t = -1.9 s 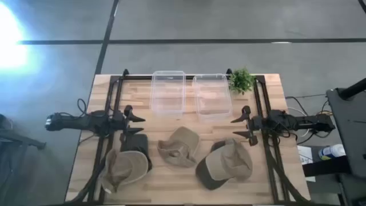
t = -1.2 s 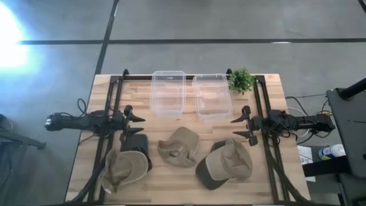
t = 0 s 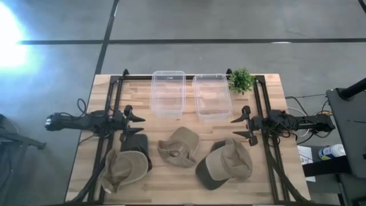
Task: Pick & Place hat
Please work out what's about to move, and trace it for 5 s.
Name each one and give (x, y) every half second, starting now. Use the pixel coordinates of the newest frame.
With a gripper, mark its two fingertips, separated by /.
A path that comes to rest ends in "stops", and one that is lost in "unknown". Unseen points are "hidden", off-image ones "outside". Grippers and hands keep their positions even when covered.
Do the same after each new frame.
tan baseball cap: (179, 147) (179, 147) (179, 147) (179, 147) (179, 147) (179, 147) (173, 145) (172, 118) (175, 83) (168, 93) (166, 94)
robot's left gripper: (145, 121)/(144, 128) (145, 121)/(144, 129) (144, 119)/(142, 123) (143, 113)/(141, 116) (144, 114)/(143, 116) (145, 117)/(144, 119) (144, 116)/(143, 118) (144, 117)/(142, 119) (142, 114)/(140, 117) (137, 113)/(133, 115) (138, 133)/(134, 135)
robot's right gripper: (232, 132)/(230, 123) (232, 117)/(230, 116) (234, 109)/(231, 111) (220, 127)/(223, 129) (201, 143)/(206, 143) (191, 146)/(197, 147) (189, 143)/(189, 143) (180, 114)/(180, 114) (189, 81)/(189, 81) (174, 98)/(176, 99) (162, 101)/(167, 97)

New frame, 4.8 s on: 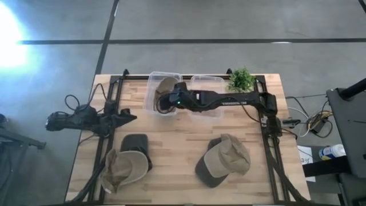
tan baseball cap: (123, 171) (123, 171) (123, 171) (123, 171) (123, 172) (136, 163) (147, 153) (152, 148) (154, 138) (154, 124) (157, 98)
black baseball cap: (135, 154) (135, 154) (135, 154) (135, 154) (135, 154) (144, 145) (151, 138) stops
robot's left gripper: (138, 119)/(134, 121) (129, 142)/(127, 145) (130, 149)/(127, 153) (133, 148)/(131, 153) (136, 157)/(135, 160) (145, 149)/(145, 150) (152, 135)/(152, 135) (157, 130)/(157, 130) (157, 127)/(157, 128) (143, 113)/(146, 122) (133, 106)/(137, 116)
robot's right gripper: (165, 96)/(171, 95) (171, 118)/(175, 111) (175, 125)/(180, 119) (176, 126)/(180, 120) (176, 126)/(180, 120) (175, 132)/(178, 126) (169, 139)/(172, 133) (166, 141)/(169, 136) (168, 137)/(168, 137) (168, 120)/(168, 120) (175, 87)/(175, 87)

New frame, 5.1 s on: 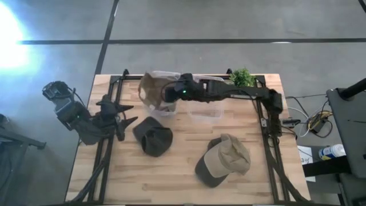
tan baseball cap: (158, 93) (168, 103) stops
black baseball cap: (153, 137) (152, 142) (152, 142) (152, 142) (152, 142) (152, 142) (153, 141) (155, 142) (161, 135) (169, 130) (172, 125)
clear plastic bin: (163, 94) (167, 102) stops
robot's left gripper: (133, 107)/(137, 116) (132, 113)/(137, 120) (134, 118)/(139, 125) (137, 138)/(139, 146) (139, 147)/(138, 156) (139, 142)/(139, 150) (141, 148)/(141, 148) (138, 143)/(138, 143) (146, 135)/(146, 135) (156, 132)/(156, 132) (159, 131)/(159, 131)
robot's right gripper: (173, 93)/(173, 93) (176, 108)/(177, 108) (170, 106)/(174, 106) (165, 101)/(169, 98) (168, 105)/(172, 99) (168, 105)/(172, 100) (167, 111)/(170, 106) (169, 113)/(171, 110) (174, 110)/(177, 108) (172, 117)/(175, 112) (173, 117)/(174, 116)

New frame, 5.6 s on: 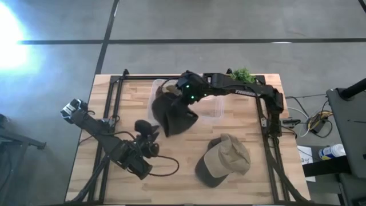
black baseball cap: (174, 114) (205, 75) (208, 90) (208, 97) (208, 101) stops
black baseball cap: (217, 162) (217, 162) (217, 162) (217, 162) (217, 162) (216, 162) (215, 162) (213, 162) (212, 162) (211, 161) (209, 160)
robot's left gripper: (159, 127)/(159, 132) (147, 124)/(154, 129) (142, 127)/(149, 130) (141, 127)/(148, 130) (145, 129)/(152, 133) (161, 136)/(163, 144) (183, 149)/(183, 156) (202, 159)/(201, 166) (207, 155)/(206, 161) (214, 158)/(214, 160) (206, 151)/(206, 151)
robot's right gripper: (176, 104)/(176, 104) (215, 71)/(215, 71) (218, 89)/(218, 89) (215, 98)/(218, 99) (208, 102)/(212, 99) (232, 140)/(235, 137) (233, 162)/(235, 160) (226, 170)/(228, 168) (227, 170)/(228, 168) (225, 169)/(226, 167) (223, 157)/(224, 155)

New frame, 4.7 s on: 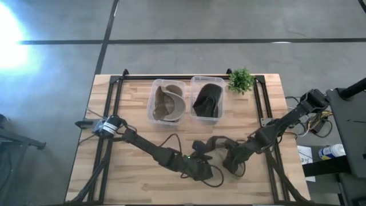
tan baseball cap: (223, 157) (210, 137) (180, 102) (160, 103) (163, 102) (168, 105) stops
black baseball cap: (211, 160) (209, 160) (208, 160) (208, 160) (208, 160) (208, 160) (208, 160) (208, 160) (208, 160) (200, 166) (206, 162)
robot's left gripper: (212, 157)/(212, 157) (198, 140)/(198, 140) (153, 98)/(153, 98) (148, 101)/(148, 102) (159, 103)/(159, 103) (170, 110)/(170, 110) (168, 92)/(166, 97) (173, 140)/(173, 149) (182, 178)/(185, 182) (184, 171)/(188, 173) (195, 169)/(195, 170)
robot's right gripper: (223, 166)/(224, 165) (227, 142)/(227, 140) (232, 131)/(232, 129) (229, 132)/(230, 131) (225, 132)/(227, 131) (224, 134)/(225, 133) (224, 139)/(226, 137) (224, 157)/(226, 154) (216, 171)/(218, 168) (204, 180)/(206, 178) (201, 183)/(202, 180)

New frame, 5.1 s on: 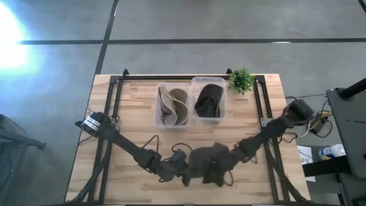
black baseball cap: (208, 161) (204, 112) (202, 99) (206, 96) (209, 98) stops
robot's left gripper: (198, 168)/(198, 169) (192, 121)/(192, 121) (200, 102)/(200, 102) (203, 91)/(205, 91) (211, 102)/(213, 103) (205, 96)/(209, 98) (191, 93)/(197, 98) (175, 114)/(180, 121) (182, 128)/(181, 135) (156, 120)/(154, 125) (146, 117)/(144, 123)
robot's right gripper: (202, 183)/(203, 180) (226, 137)/(227, 134) (230, 129)/(231, 126) (229, 131)/(230, 128) (229, 133)/(231, 130) (229, 133)/(231, 130) (229, 134)/(231, 131) (229, 139)/(230, 135) (225, 145)/(223, 141) (231, 135)/(229, 131) (229, 133)/(228, 130)

